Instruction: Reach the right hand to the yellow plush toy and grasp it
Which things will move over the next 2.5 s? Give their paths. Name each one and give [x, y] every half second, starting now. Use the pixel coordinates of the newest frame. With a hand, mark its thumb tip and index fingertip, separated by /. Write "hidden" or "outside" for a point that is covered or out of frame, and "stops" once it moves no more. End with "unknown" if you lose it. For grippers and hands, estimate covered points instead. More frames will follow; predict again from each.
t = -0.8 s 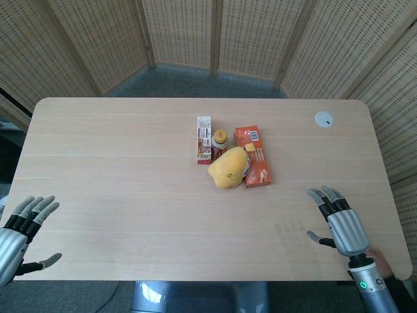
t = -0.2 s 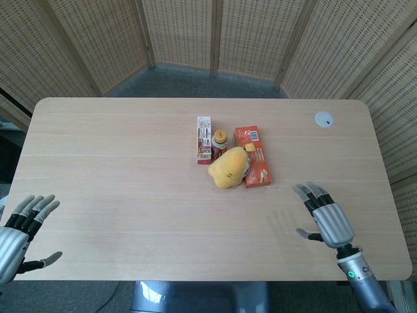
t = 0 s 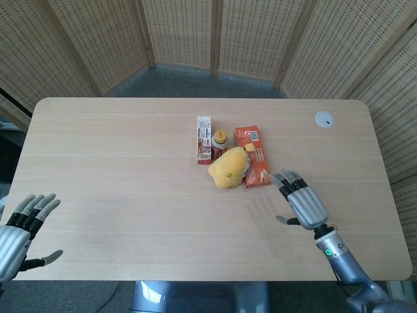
right robot hand: [276, 217]/[270, 175] [256, 193]/[249, 154] [243, 185]/[237, 145] [235, 183]/[231, 149] [229, 181]/[232, 158] [232, 174]/[239, 155]

